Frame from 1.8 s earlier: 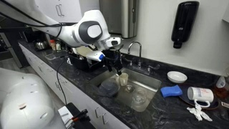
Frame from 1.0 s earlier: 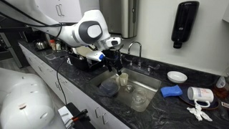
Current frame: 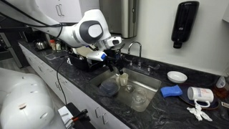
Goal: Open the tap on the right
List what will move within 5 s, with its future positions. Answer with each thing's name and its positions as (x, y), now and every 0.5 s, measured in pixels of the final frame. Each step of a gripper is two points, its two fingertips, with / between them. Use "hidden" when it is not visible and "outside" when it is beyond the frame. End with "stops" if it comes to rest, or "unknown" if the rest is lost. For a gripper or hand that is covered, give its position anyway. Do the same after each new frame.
gripper: (122, 73)/(113, 71) (135, 70)/(122, 71) (145, 65)/(132, 70) (145, 64)/(132, 69) (148, 60)/(137, 67) (154, 54)/(146, 62) (158, 52)/(152, 60) (162, 57)/(156, 65) (162, 57)/(156, 65) (161, 60)/(155, 68) (161, 63)/(154, 70)

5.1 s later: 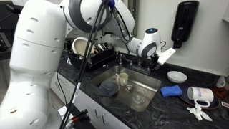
chrome tap handle: (154, 67) (154, 67) (154, 67) (154, 67) (153, 68) (152, 68) (150, 69) stops
gripper: (161, 63)/(154, 70) (158, 65)/(151, 71) (156, 67)/(149, 73) (160, 62)/(154, 68) (161, 65)/(154, 71) (155, 66)/(149, 71) (151, 67)/(146, 71) (150, 68)/(144, 71) (155, 67)/(148, 71) (155, 62)/(148, 66) (148, 63)/(143, 67)

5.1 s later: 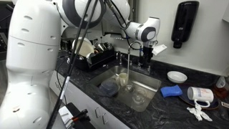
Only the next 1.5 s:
gripper: (148, 63)/(142, 67) (149, 63)/(142, 66) (151, 64)/(141, 66) (153, 64)/(142, 65)

